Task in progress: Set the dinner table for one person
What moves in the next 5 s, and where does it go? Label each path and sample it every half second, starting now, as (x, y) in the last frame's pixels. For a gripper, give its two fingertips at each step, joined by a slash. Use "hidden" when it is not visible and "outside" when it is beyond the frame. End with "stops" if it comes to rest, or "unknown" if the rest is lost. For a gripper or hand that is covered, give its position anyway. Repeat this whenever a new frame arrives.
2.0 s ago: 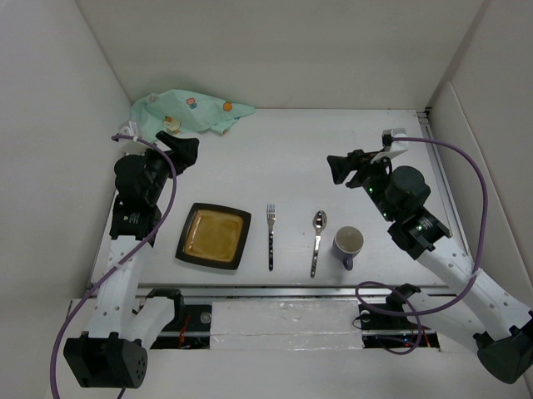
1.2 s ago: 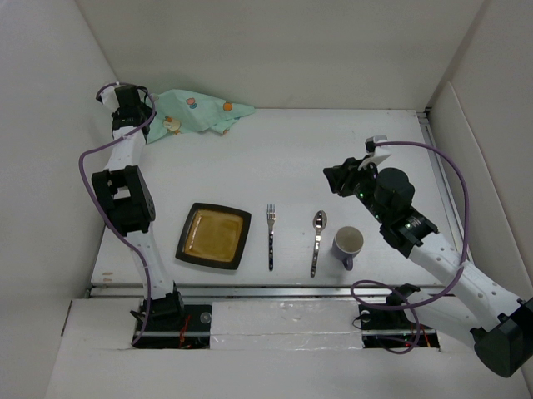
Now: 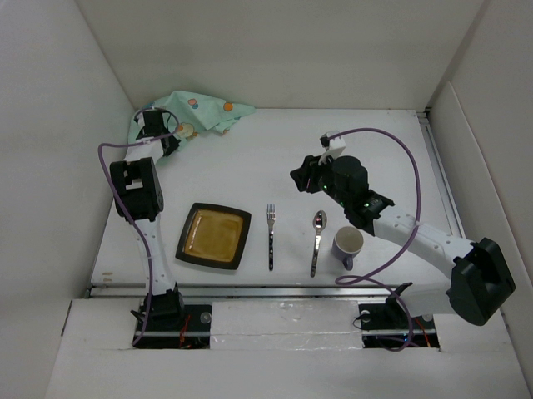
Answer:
green patterned cloth placemat: (187, 119) (193, 141) (192, 164) (200, 176) (202, 179) (219, 165) (246, 157) (265, 141) (276, 103) (274, 147) (278, 153)
robot's left gripper: (174, 148)/(176, 146) (169, 158)/(171, 156) (153, 143)/(156, 141) (178, 180)/(180, 178) (185, 194)/(188, 193) (182, 155)/(185, 154) (192, 103)/(194, 101) (212, 76)/(214, 75) (204, 96)/(206, 95) (222, 173)/(225, 171) (210, 177)/(223, 168)
robot's right gripper: (291, 171)/(301, 169) (285, 168)/(285, 168) (259, 158)/(275, 156) (244, 167)/(260, 167) (254, 172)/(255, 172) (269, 118)/(269, 118) (372, 59)/(372, 59) (333, 79)/(333, 79) (349, 95)/(349, 95) (343, 157)/(343, 157) (350, 175)/(350, 175)

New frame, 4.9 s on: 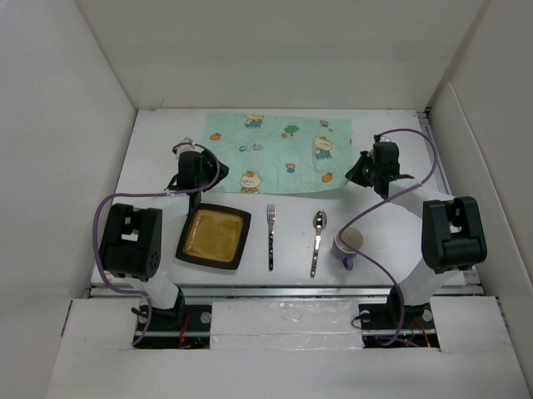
purple mug: (347, 246) (347, 246) (347, 246) (347, 246) (347, 246) (347, 246) (348, 223) (351, 183) (343, 105) (347, 116) (340, 121)
robot's left gripper: (215, 175)/(227, 167) (218, 176)/(230, 169) (225, 166)/(227, 165) (211, 171)/(213, 172) (209, 177)/(212, 177) stops
robot's right gripper: (347, 174)/(347, 174) (356, 174)/(359, 176) (360, 169)/(364, 170) (308, 198)/(308, 198) (339, 228)/(343, 229) (358, 240)/(374, 249) (361, 235)/(369, 240) (364, 192)/(366, 193) (355, 98)/(356, 98) (358, 116)/(360, 116) (351, 120)/(353, 120)

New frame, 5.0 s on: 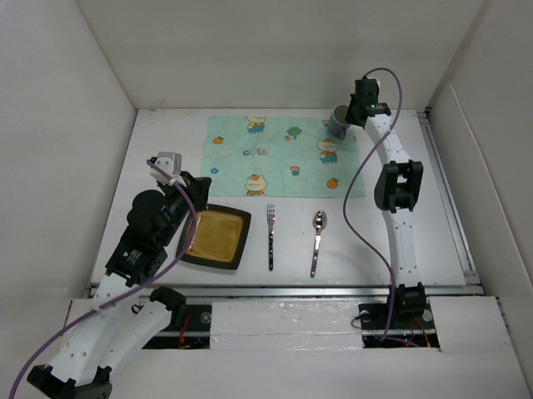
square brown plate: (213, 236) (213, 236) (213, 236) (213, 236) (213, 236) (210, 235) (205, 235) (213, 236) (245, 190) (264, 166) (271, 157)
robot's right gripper: (351, 120)/(353, 120) (349, 107)/(357, 110) (360, 107)/(360, 107) (295, 218)/(295, 218) (242, 247)/(253, 244) (230, 243)/(240, 243) (229, 244)/(232, 245) (236, 240)/(236, 240) (265, 197)/(265, 197) (292, 155)/(292, 155) (297, 162)/(297, 162)

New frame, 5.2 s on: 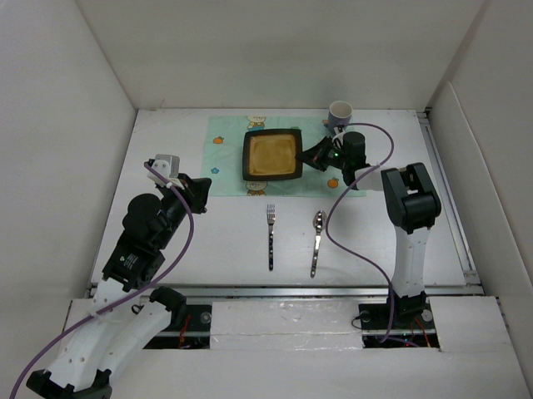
black-handled fork: (271, 237) (271, 237) (271, 237) (271, 237) (271, 237) (271, 237) (271, 237) (260, 205) (234, 151) (226, 154) (226, 155)
robot's left gripper: (208, 178)/(211, 178) (208, 178)/(211, 178) (208, 178)/(211, 178) (204, 178)/(209, 178) (229, 190)/(231, 191) (259, 233)/(273, 237) (269, 240)/(277, 241) (266, 220)/(270, 221) (221, 144)/(226, 144) (222, 155)/(226, 155) (224, 160)/(227, 160)
robot's right gripper: (296, 156)/(296, 156) (294, 148)/(294, 148) (294, 154)/(294, 155) (297, 146)/(304, 152) (302, 163)/(302, 163) (352, 155)/(358, 156) (350, 162)/(356, 163) (353, 162)/(359, 163) (349, 166)/(354, 167) (348, 166)/(353, 167) (345, 168)/(351, 169)

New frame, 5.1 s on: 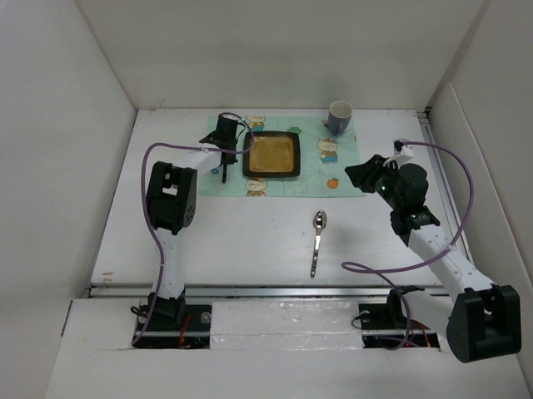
metal spoon: (317, 242) (317, 242) (317, 242) (317, 242) (319, 242) (320, 243) (320, 236) (318, 198) (317, 160) (317, 148) (317, 152)
robot's left gripper: (224, 159)/(228, 159) (224, 156)/(230, 156) (230, 135)/(233, 135) (226, 186)/(235, 187) (226, 204)/(238, 208) (228, 205)/(239, 209) (231, 205)/(241, 210) (230, 205)/(241, 208) (226, 202)/(236, 205) stops
robot's right gripper: (345, 168)/(350, 169) (343, 169)/(349, 170) (335, 175)/(335, 175) (319, 239)/(331, 238) (300, 253)/(312, 252) (304, 255)/(315, 255) (317, 258)/(328, 259) (317, 240)/(318, 240) (319, 167)/(320, 167) (320, 159)/(321, 159) (320, 163)/(321, 163)

